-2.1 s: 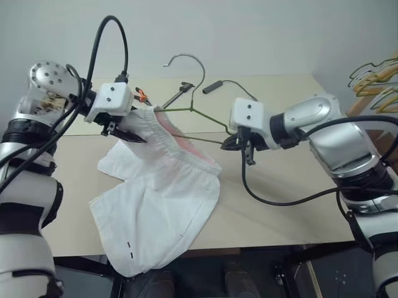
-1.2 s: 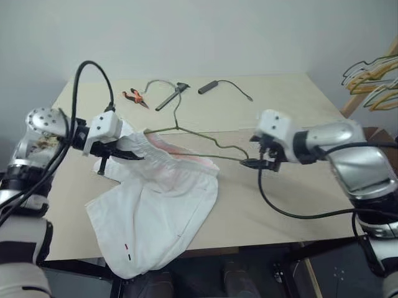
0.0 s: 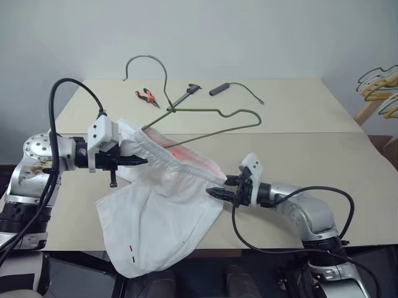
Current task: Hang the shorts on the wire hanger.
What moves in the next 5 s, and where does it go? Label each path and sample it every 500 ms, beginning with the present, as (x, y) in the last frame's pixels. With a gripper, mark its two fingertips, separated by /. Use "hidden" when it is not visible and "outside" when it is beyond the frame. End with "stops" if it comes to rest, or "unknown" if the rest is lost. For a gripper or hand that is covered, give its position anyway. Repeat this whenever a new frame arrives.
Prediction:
white shorts: (155, 197) (168, 198) (198, 195) (221, 189) (218, 189) (216, 191) (214, 200) (208, 200) stops
green wire hanger: (178, 116) (182, 117) (186, 130) (188, 140) (195, 144) (197, 141) (197, 153) (195, 156) (196, 156) stops
left gripper: (148, 161)/(146, 159) (157, 165)/(155, 163) (161, 172)/(159, 169) (161, 178)/(159, 175) (167, 177)/(165, 174) (169, 174)/(167, 172) (166, 179)/(164, 177) (163, 178)/(161, 176) (159, 181)/(157, 172) (155, 185)/(153, 167) (150, 188)/(148, 162)
right gripper: (206, 190)/(219, 181) (223, 182)/(227, 180) (255, 166)/(258, 164) (277, 147)/(281, 145) (260, 143)/(274, 129) (269, 150)/(277, 129) (237, 139)/(243, 113) (197, 151)/(203, 124) (189, 157)/(192, 138) (189, 154)/(191, 143) (188, 152)/(190, 149)

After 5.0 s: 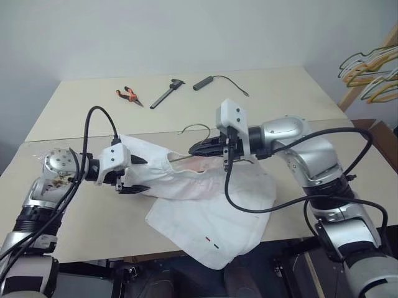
white shorts: (206, 199) (206, 198) (206, 197) (205, 199) (207, 197) (208, 196) (208, 190) (210, 185) (213, 185) (210, 185) (205, 189)
green wire hanger: (199, 158) (202, 156) (211, 158) (215, 163) (221, 160) (216, 155) (217, 140) (216, 128) (214, 128) (211, 130) (211, 143)
left gripper: (150, 188)/(148, 162) (147, 177)/(140, 164) (146, 171)/(136, 161) (144, 167)/(137, 158) (145, 166)/(137, 158) (144, 168)/(140, 156) (152, 175)/(147, 153) (181, 160)/(181, 131) (187, 158)/(185, 134) (187, 152)/(185, 148) (185, 155)/(183, 151)
right gripper: (188, 152)/(190, 149) (192, 150)/(194, 146) (200, 151)/(202, 148) (203, 158)/(205, 155) (215, 153)/(217, 150) (208, 149)/(210, 146) (210, 133)/(211, 130) (209, 122)/(211, 119) (208, 121)/(210, 119) (206, 124)/(208, 122) (217, 138)/(228, 115)

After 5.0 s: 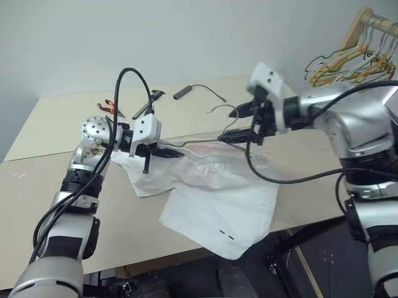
white shorts: (205, 189) (204, 188) (204, 189) (206, 189) (208, 190) (209, 194) (208, 202) (210, 201) (212, 201) (213, 201) (215, 201)
green wire hanger: (211, 143) (211, 143) (211, 144) (215, 143) (234, 145) (254, 152) (239, 167) (238, 166) (237, 164) (239, 160) (240, 160)
left gripper: (185, 155)/(183, 151) (184, 155)/(182, 151) (184, 154)/(182, 150) (184, 152)/(182, 149) (192, 135)/(189, 128) (201, 117)/(198, 104) (213, 133)/(214, 119) (199, 146)/(198, 132) (191, 153)/(187, 138) (183, 158)/(185, 136) (176, 160)/(182, 129)
right gripper: (217, 138)/(228, 115) (240, 165)/(249, 141) (237, 164)/(242, 156) (238, 169)/(241, 165) (247, 179)/(250, 177) (258, 191)/(262, 189) (255, 202)/(259, 200) (255, 201)/(259, 198) (255, 197)/(259, 195) (258, 194)/(262, 192) (259, 194)/(262, 192)

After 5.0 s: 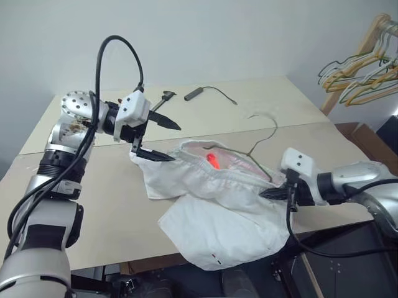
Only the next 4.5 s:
white shorts: (215, 201) (260, 188) (315, 178) (367, 168) (386, 189) (386, 199) (383, 200) (379, 196) hidden hidden
green wire hanger: (240, 160) (314, 147) (370, 149) hidden hidden hidden hidden hidden hidden hidden
left gripper: (176, 160)/(182, 129) (198, 95)/(185, 64) (217, 74)/(202, 47) (226, 70)/(210, 42) (227, 76)/(211, 47) (227, 82)/(213, 52) (229, 87)/(216, 55) (206, 126)/(189, 97) (182, 163)/(161, 137) (180, 173)/(160, 147)
right gripper: (259, 194)/(262, 192) (302, 187)/(306, 185) (345, 188)/(348, 186) outside outside outside outside outside (228, 154)/(244, 128) (226, 168)/(238, 141)

